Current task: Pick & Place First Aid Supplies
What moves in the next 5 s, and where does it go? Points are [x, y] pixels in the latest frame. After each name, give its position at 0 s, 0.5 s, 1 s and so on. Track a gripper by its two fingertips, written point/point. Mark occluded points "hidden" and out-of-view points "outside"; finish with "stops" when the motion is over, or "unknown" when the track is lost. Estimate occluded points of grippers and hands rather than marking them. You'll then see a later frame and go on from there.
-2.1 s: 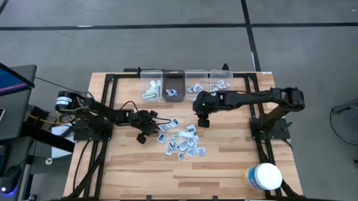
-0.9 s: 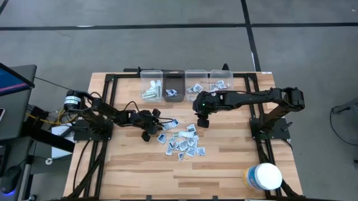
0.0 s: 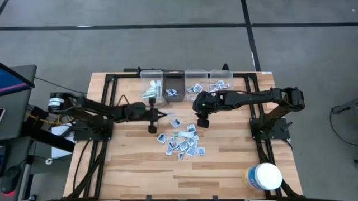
blue and white packet: [169, 114] [169, 104] [170, 102] [171, 101] [171, 100] [172, 97] [194, 88] [191, 93] stops
robot's left gripper: [167, 115]/[167, 115] [165, 106]/[165, 106] [167, 104]/[167, 104] [166, 101]/[166, 101] [166, 100]/[166, 101] [165, 103]/[165, 105] [165, 107]/[165, 110] [165, 107]/[165, 109] [165, 116]/[165, 119] [160, 131]/[160, 134] [164, 140]/[163, 145]
robot's right gripper: [195, 115]/[195, 110] [194, 114]/[195, 110] [181, 111]/[182, 107] [172, 101]/[173, 96] [173, 101]/[173, 101] [174, 97]/[174, 97] [196, 84]/[196, 84] [196, 83]/[198, 81] [192, 90]/[194, 87] [189, 97]/[191, 93] [190, 98]/[192, 94]

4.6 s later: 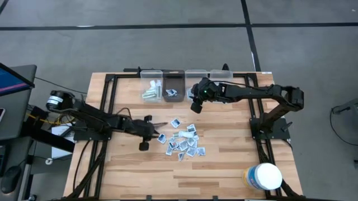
blue and white packet: [162, 138] [162, 138] [162, 138] [162, 138] [161, 133] [161, 127] [162, 116] [167, 99] [170, 93] [172, 96] [172, 97]
robot's left gripper: [159, 135]/[159, 137] [165, 140]/[164, 145] [165, 139]/[164, 145] [164, 145]/[164, 145] [163, 138]/[163, 138] [163, 130]/[163, 130] [166, 122]/[166, 122] [167, 99]/[167, 99] [170, 87]/[170, 88] [171, 86]/[172, 89] [177, 106]/[177, 109]
robot's right gripper: [189, 97]/[191, 93] [190, 99]/[192, 95] [190, 101]/[191, 97] [190, 101]/[191, 97] [189, 102]/[190, 98] [188, 103]/[189, 99] [184, 107]/[185, 103] [184, 108]/[185, 104] [190, 113]/[191, 109] stops

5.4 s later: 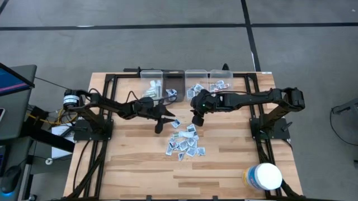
blue and white packet: [175, 123] [176, 123] [177, 124] [177, 126] [177, 116] [173, 99] [170, 88] [168, 92] stops
robot's left gripper: [175, 117]/[175, 121] [176, 119]/[176, 125] [175, 123]/[175, 128] [175, 127]/[175, 127] [176, 115]/[176, 115] [173, 98]/[173, 98] [167, 84]/[168, 85] [167, 83]/[169, 86] [167, 102]/[167, 105] [155, 115]/[155, 118] [155, 123]/[155, 126]
robot's right gripper: [190, 111]/[192, 107] [190, 115]/[191, 111] [191, 116]/[192, 112] [191, 116]/[192, 112] [191, 116]/[192, 112] [191, 115]/[192, 111] [191, 113]/[193, 109] [191, 110]/[193, 106] [198, 114]/[199, 110] [202, 124]/[203, 120] [193, 126]/[194, 123]

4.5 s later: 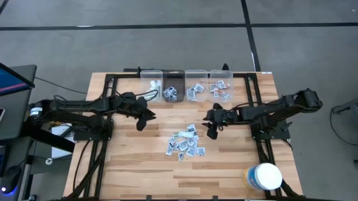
blue and white packet: [191, 128] [191, 128] [190, 128] [190, 128] [190, 128] [190, 126] [189, 124] [189, 122] [194, 108] [198, 93] [199, 82]
robot's left gripper: [155, 115]/[155, 118] [155, 123]/[155, 126] [155, 123]/[155, 126] [155, 123]/[155, 126] [155, 121]/[156, 124] [155, 121]/[156, 124] [155, 121]/[156, 124] [155, 121]/[156, 124] [155, 121]/[156, 124] [155, 119]/[156, 122] [155, 116]/[156, 119]
robot's right gripper: [202, 124]/[203, 120] [193, 126]/[194, 123] [192, 130]/[193, 127] [193, 126]/[193, 126] [192, 119]/[192, 118] [193, 128]/[194, 123] [194, 126]/[194, 126] [192, 119]/[192, 119] [197, 104]/[197, 104] [200, 91]/[200, 91] [205, 81]/[205, 81]

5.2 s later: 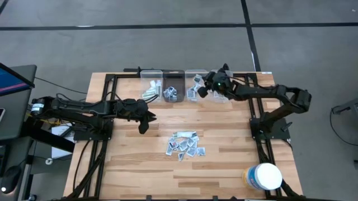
blue and white packet: [195, 137] [195, 137] [195, 137] [195, 137] [195, 137] [199, 133] [202, 130] hidden hidden hidden hidden
robot's right gripper: [202, 78]/[202, 78] [197, 83]/[199, 81] [191, 114]/[191, 111] [193, 133]/[193, 130] [195, 135]/[195, 133] [199, 128]/[199, 128] [198, 116]/[198, 116] [201, 128]/[201, 123] [203, 131]/[203, 130] [200, 120]/[200, 120] [200, 98]/[200, 98]

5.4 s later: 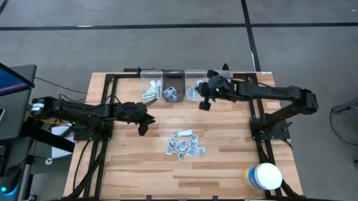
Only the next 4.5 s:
robot's left gripper: [154, 119]/[155, 121] [155, 118]/[155, 121] [155, 118]/[156, 120] [155, 120]/[155, 122] [149, 122]/[149, 125] [155, 120]/[155, 123] [166, 125]/[167, 127] [167, 137]/[167, 140] [164, 146]/[163, 150] [163, 143]/[163, 146]
robot's right gripper: [196, 88]/[196, 88] [198, 80]/[198, 80] [197, 83]/[198, 80] [192, 92]/[193, 90] [208, 116]/[208, 113] [206, 132]/[205, 129] [211, 136]/[211, 134] [205, 147]/[204, 145] [202, 158]/[202, 156] [201, 159]/[201, 156]

